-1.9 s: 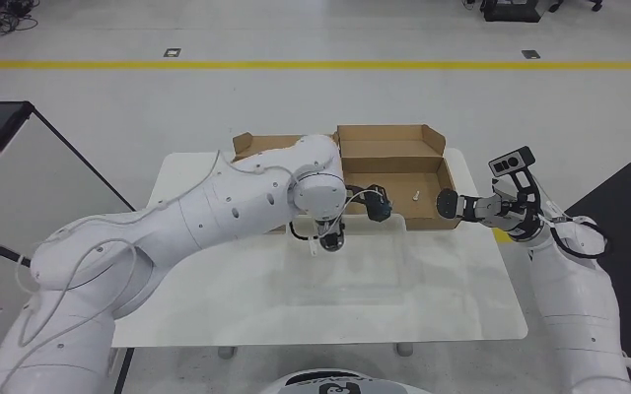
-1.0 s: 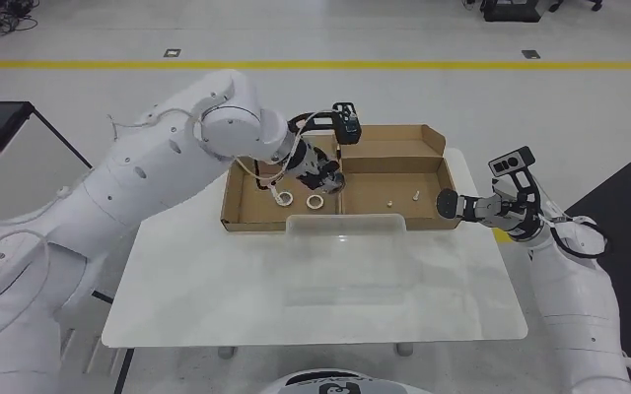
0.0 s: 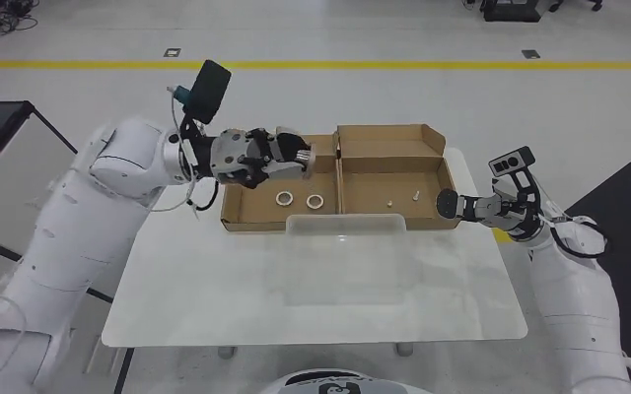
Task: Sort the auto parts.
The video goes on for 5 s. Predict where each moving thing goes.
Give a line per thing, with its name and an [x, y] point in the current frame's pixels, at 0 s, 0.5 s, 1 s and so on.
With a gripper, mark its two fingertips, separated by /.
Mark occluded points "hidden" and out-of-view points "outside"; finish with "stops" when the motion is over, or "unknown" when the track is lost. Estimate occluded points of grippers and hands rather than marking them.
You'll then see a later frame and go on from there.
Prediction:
metal flange hub: [308, 161] [300, 158] [282, 157] [249, 157] [215, 157] [212, 163] [136, 153] [148, 155] [189, 164] [110, 148] [107, 145]
robot's left gripper: [307, 152]/[305, 164] [298, 149]/[296, 163] [281, 147]/[276, 162] [199, 121]/[184, 138] [166, 135]/[149, 152] [223, 152]/[214, 166] [141, 138]/[121, 156] [176, 144]/[160, 162] [196, 150]/[183, 167] [109, 131]/[86, 151] [113, 128]/[91, 148]

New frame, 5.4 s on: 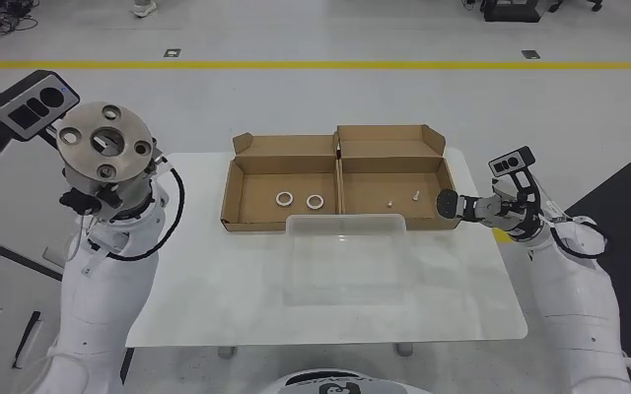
metal flange hub: [104, 143] [194, 139] [266, 149] [292, 149] [279, 142] [268, 159] [264, 175] [261, 191] [259, 201] stops
robot's left gripper: [114, 128]/[92, 147] [197, 128]/[184, 143] [267, 141]/[263, 152] [289, 143]/[289, 152] [275, 137]/[277, 142] [265, 155]/[268, 160] [265, 174]/[268, 179] [260, 187]/[263, 193] [259, 196]/[261, 202] [256, 197]/[259, 205] [248, 165]/[263, 204]

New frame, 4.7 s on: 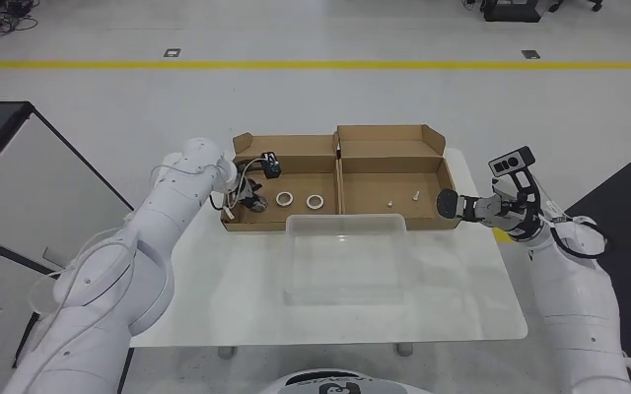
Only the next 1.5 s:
robot's left gripper: [253, 187]/[261, 211] [257, 151]/[273, 190] [289, 141]/[299, 189] [244, 147]/[249, 213]

